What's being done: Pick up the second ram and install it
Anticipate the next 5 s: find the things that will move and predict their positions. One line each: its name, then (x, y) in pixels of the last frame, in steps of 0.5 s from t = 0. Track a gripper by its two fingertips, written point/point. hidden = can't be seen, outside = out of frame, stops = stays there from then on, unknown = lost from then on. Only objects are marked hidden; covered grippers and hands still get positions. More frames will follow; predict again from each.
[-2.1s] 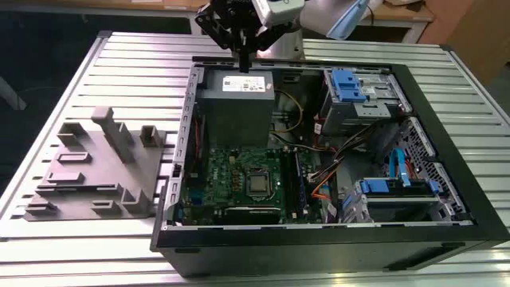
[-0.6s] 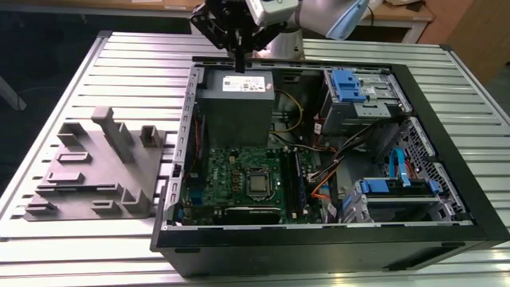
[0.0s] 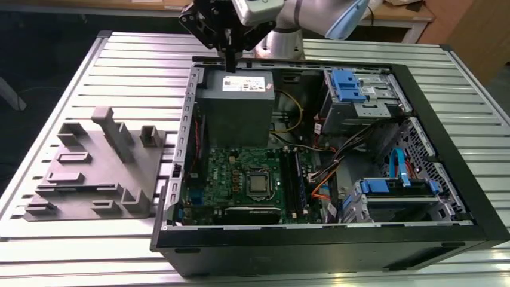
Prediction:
gripper: (232, 77)/(232, 77) (226, 77)/(226, 77) (221, 77)/(221, 77) (216, 77)/(216, 77) (211, 77)/(211, 77) (206, 77)/(206, 77) (200, 78)/(200, 78) (191, 78)/(191, 78) (181, 78)/(181, 78) (175, 79)/(175, 79) (169, 79)/(169, 79)

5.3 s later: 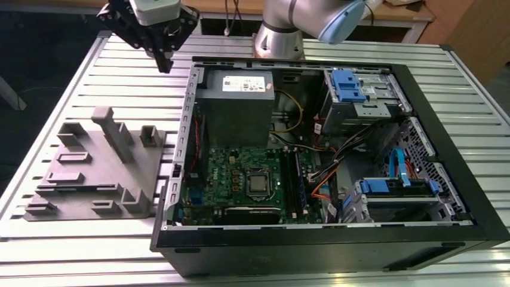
gripper: (167, 80)/(167, 80) (162, 82)/(162, 82) (158, 85)/(158, 85) (153, 88)/(153, 88) (145, 90)/(145, 90) (136, 91)/(136, 91) (127, 92)/(127, 92) (119, 94)/(119, 94) (112, 96)/(112, 96) (107, 100)/(107, 100) (102, 103)/(102, 103)

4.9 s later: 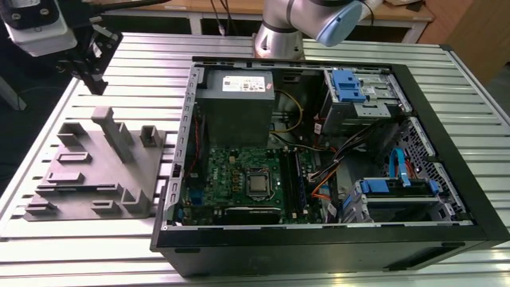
gripper: (103, 103)/(103, 103) (96, 106)/(96, 106) (89, 109)/(89, 109) (81, 113)/(81, 113) (73, 117)/(73, 117) (66, 121)/(66, 121) (58, 127)/(58, 127) (56, 133)/(56, 133) (56, 139)/(56, 139) (57, 144)/(57, 144) (58, 149)/(58, 149)

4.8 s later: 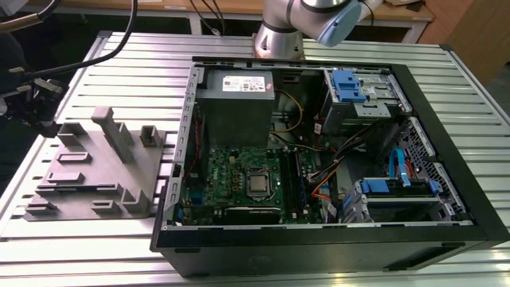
gripper: (58, 147)/(58, 147) (59, 152)/(59, 152) (59, 156)/(59, 156) (59, 159)/(59, 159) (58, 162)/(58, 162) (57, 164)/(57, 164) (58, 166)/(58, 166) stops

